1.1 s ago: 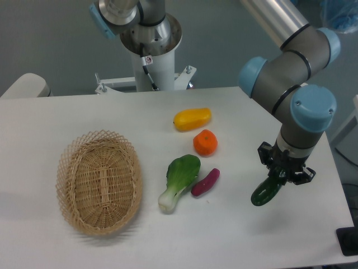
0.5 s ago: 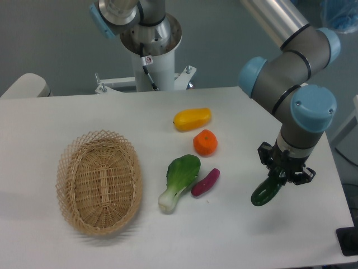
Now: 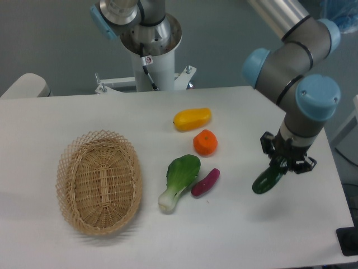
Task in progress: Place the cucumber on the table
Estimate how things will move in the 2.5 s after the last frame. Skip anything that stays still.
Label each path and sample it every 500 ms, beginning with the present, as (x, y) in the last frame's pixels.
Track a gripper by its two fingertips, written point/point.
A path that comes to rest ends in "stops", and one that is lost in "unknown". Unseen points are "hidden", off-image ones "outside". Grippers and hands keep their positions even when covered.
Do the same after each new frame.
green cucumber: (269, 178) (272, 146) (263, 140) (254, 134) (257, 134) (257, 134)
gripper: (284, 173)/(273, 167) (287, 143)/(278, 135) (278, 136)/(271, 129) (270, 137)/(256, 122) (274, 138)/(255, 118) (301, 148)/(278, 128)

